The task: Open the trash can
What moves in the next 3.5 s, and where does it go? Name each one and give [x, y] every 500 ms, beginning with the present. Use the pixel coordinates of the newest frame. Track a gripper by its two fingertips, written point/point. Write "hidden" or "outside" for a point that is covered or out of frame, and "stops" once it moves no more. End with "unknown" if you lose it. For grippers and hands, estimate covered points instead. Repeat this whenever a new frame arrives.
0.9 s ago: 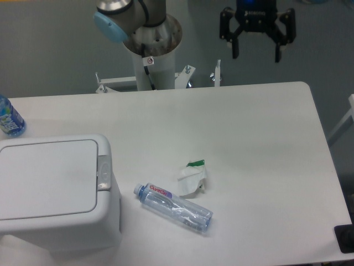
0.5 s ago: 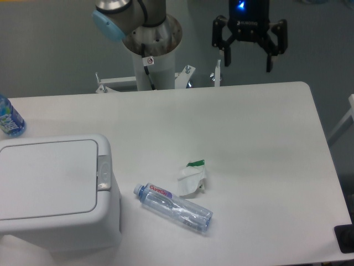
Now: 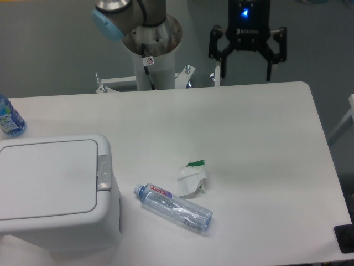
white trash can lid: [47, 178] [47, 178] [47, 178] [47, 178] [47, 178] [47, 178] [47, 178] [23, 169]
gripper: [266, 78]/[225, 75] [250, 103]/[207, 105] [204, 141]/[162, 141] [188, 180]/[144, 182] [168, 177]/[124, 178] [157, 174]/[113, 175] [156, 176]/[112, 176] [154, 177]/[111, 177]

